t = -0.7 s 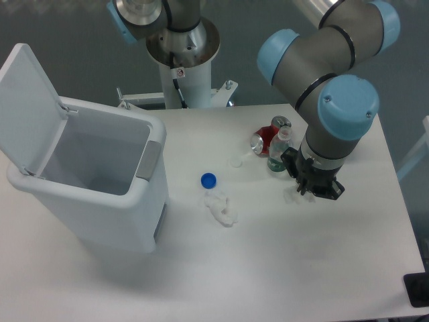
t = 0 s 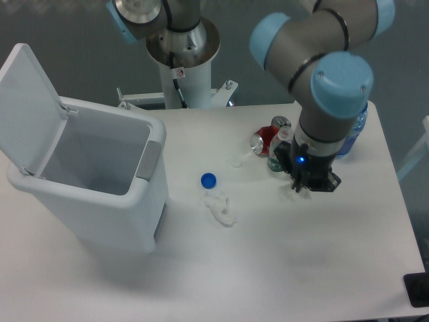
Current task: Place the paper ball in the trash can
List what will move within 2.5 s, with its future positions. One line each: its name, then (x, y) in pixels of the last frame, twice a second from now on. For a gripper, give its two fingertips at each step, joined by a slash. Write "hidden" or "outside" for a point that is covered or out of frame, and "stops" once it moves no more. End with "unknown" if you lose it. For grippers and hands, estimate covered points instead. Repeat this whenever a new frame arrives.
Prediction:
white crumpled paper ball: (294, 193) (242, 163) (182, 168) (122, 172) (117, 193) (117, 193)
gripper: (300, 185)/(300, 185) (244, 156)/(244, 156) (160, 142)/(160, 142) (106, 134)/(86, 116) (124, 133)/(90, 107) (213, 150)/(175, 128)

